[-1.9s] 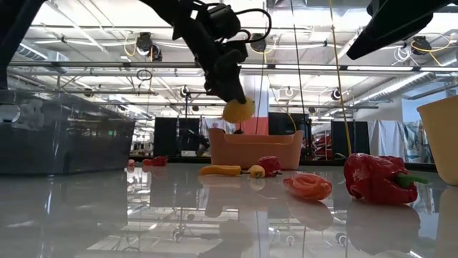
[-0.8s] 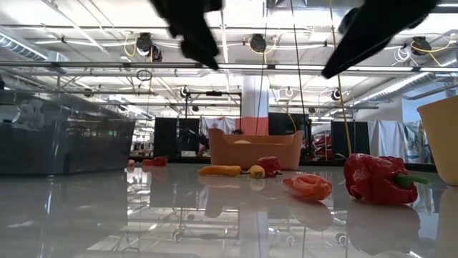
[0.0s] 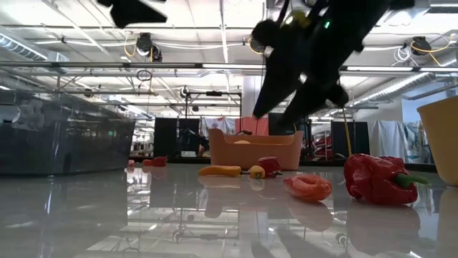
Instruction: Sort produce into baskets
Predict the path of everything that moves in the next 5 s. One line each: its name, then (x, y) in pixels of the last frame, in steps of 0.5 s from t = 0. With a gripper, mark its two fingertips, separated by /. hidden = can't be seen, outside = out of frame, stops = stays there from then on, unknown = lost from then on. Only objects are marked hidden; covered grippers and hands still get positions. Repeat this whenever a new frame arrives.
dark red pepper: (269, 166) (269, 166) (270, 167) (303, 117) (335, 67) (432, 34) hidden hidden hidden hidden hidden
robot's left gripper: (167, 20)/(166, 0) (134, 59)/(134, 40) (132, 61)/(131, 42) (132, 62)/(131, 41) (132, 64)/(130, 43) (134, 70)/(131, 52) (135, 80)/(131, 63) (136, 77)/(131, 59) (138, 71)/(131, 50) (140, 62)/(131, 37) (139, 62)/(130, 35)
robot's right gripper: (259, 118)/(280, 128) (257, 166)/(281, 170) (262, 167)/(278, 170) (268, 140)/(273, 142) (322, 64)/(324, 70) outside outside outside outside outside/(401, 2) outside/(330, 3)

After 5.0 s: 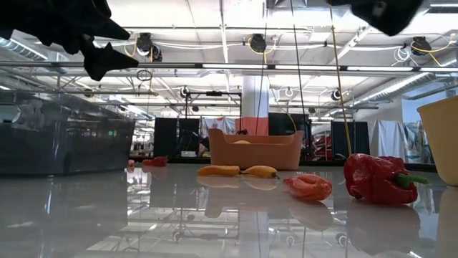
large red pepper with green stem: (381, 179) (381, 179) (381, 179) (381, 179) (381, 176) (389, 177) (411, 130) (437, 47) (444, 7) hidden hidden
robot's left gripper: (139, 62)/(130, 35) (139, 62)/(130, 35) (139, 62)/(129, 35) (139, 62)/(129, 35) (139, 62)/(129, 36) (139, 67)/(129, 41) (139, 70)/(130, 45) stops
robot's right gripper: outside/(330, 3) (318, 2)/(291, 49) (369, 116)/(351, 144) (373, 117)/(352, 142) (382, 165)/(352, 170) (388, 208)/(358, 199) (391, 152)/(366, 155) (427, 65)/(404, 70) outside/(446, 26) outside outside

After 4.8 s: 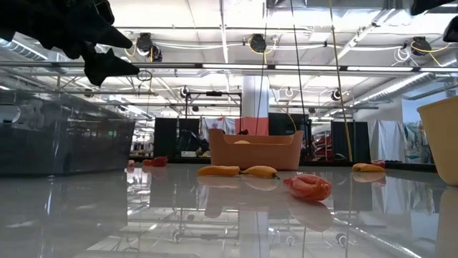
small red pepper: (377, 166) (377, 166) (377, 166) (377, 166) (377, 165) (377, 160) (350, 132) hidden hidden hidden hidden
robot's left gripper: (140, 70)/(132, 44) (140, 70)/(134, 45) (138, 76)/(130, 53) (135, 82)/(126, 60) (134, 82)/(126, 60) (134, 83)/(125, 61) (134, 83)/(125, 62) (128, 100)/(118, 82) (144, 82)/(141, 62) (167, 97)/(173, 85) (165, 120)/(179, 112)
robot's right gripper: outside (402, 70)/(413, 77) (361, 107)/(380, 106) (358, 146)/(380, 145) (368, 163)/(389, 163) (379, 170)/(388, 170) (339, 143)/(345, 145) (324, 74)/(329, 81) (451, 13)/(457, 27) outside outside

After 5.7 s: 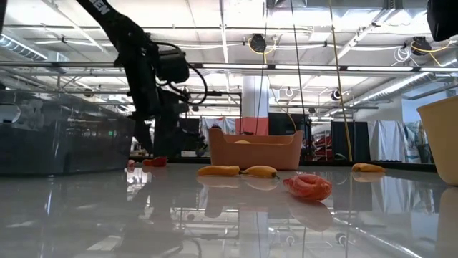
small red pepper: (160, 161) (160, 161) (160, 161) (187, 123) (214, 85) (268, 43) (376, 23) (454, 33) hidden hidden hidden
robot's left gripper: (152, 155)/(170, 153) (151, 160)/(169, 158) (153, 164)/(164, 163) (157, 166)/(161, 166) (187, 126)/(189, 125) (262, 28)/(263, 23) (383, 25)/(387, 19) outside (397, 65)/(423, 45) (245, 13)/outside outside

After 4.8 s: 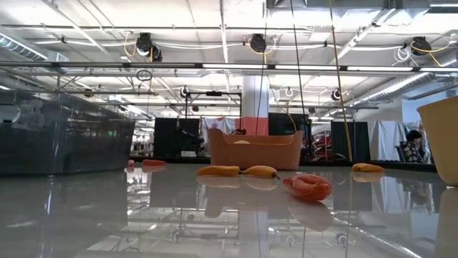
robot's left gripper: outside outside outside outside outside outside outside outside outside outside (381, 37)/(407, 9)

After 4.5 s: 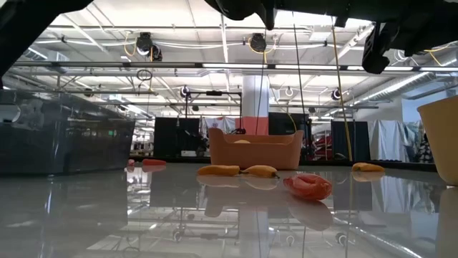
long orange-yellow pepper: (219, 171) (219, 171) (219, 171) (219, 171) (219, 171) (219, 171) (219, 171) (219, 171) (219, 171) (218, 133) (121, 86)
robot's left gripper: outside (381, 37)/(407, 9) (279, 91)/(290, 86) (231, 126)/(236, 125) (227, 142)/(232, 138) (226, 155)/(230, 153) (221, 157)/(224, 156) (203, 175)/(206, 175) (203, 175)/(205, 176) (206, 133)/(206, 132) (89, 82)/(90, 82)
robot's right gripper: outside outside outside outside (428, 38)/(413, 41) (449, 3)/(438, 10) (444, 23)/(444, 23) (445, 23)/(444, 24) (445, 23)/(444, 23) (445, 23)/(444, 23) (452, 25)/(451, 26)

